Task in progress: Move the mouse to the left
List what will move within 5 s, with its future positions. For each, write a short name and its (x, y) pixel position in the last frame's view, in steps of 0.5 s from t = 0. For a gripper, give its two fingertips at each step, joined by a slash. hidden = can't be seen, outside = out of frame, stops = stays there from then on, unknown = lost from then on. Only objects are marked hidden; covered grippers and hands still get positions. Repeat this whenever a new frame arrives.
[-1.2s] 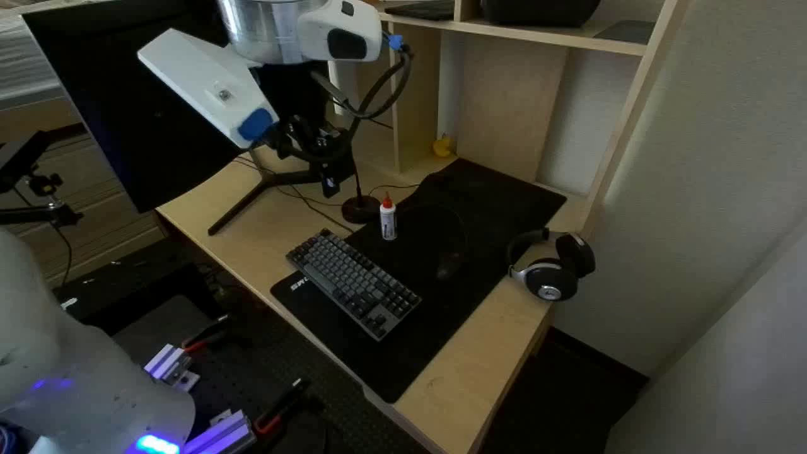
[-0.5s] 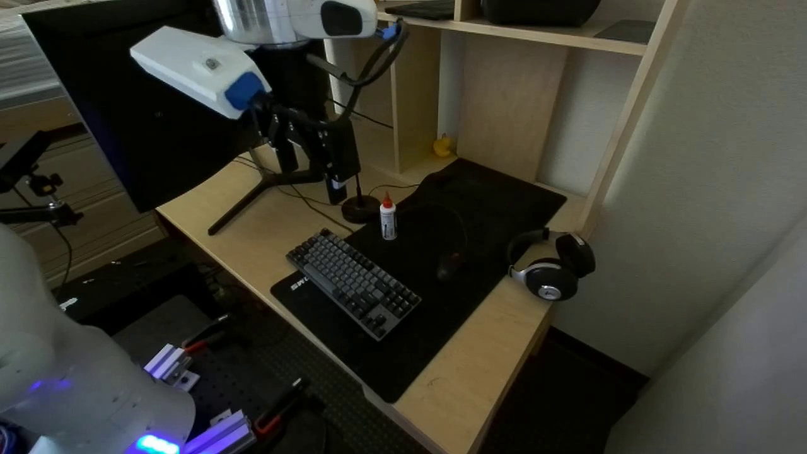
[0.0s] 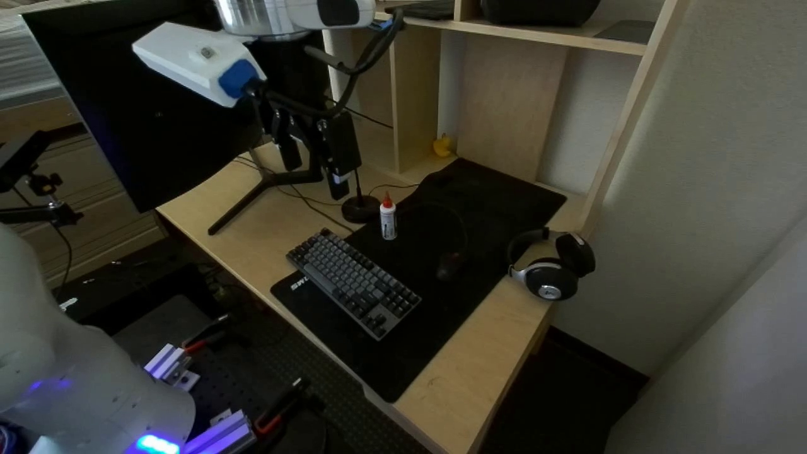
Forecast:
gripper: (343, 194)/(298, 170) (386, 183)/(356, 161) (399, 187)/(369, 165) (421, 247)/(390, 229) (431, 251)/(398, 235) (452, 252)/(417, 250) (456, 256)/(424, 249) (443, 255)/(414, 243) (476, 251)/(447, 240) (468, 262)/(440, 248) (467, 267)/(439, 252)

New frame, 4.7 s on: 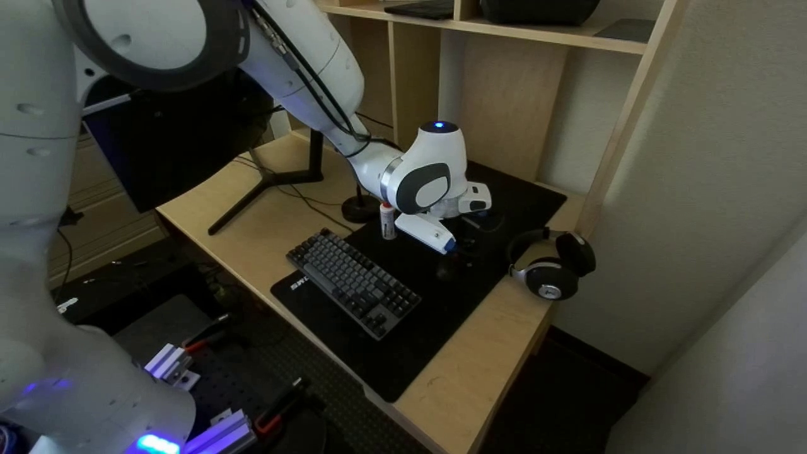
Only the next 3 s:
black computer mouse: (449, 266) (449, 266) (449, 267) (455, 266) (467, 270) (450, 325) (434, 380)
gripper: (467, 269)/(440, 254) (464, 271)/(437, 257) (460, 275)/(438, 263) (461, 274)/(441, 264) (483, 269)/(460, 259) (466, 349)/(441, 334) (445, 388)/(421, 366)

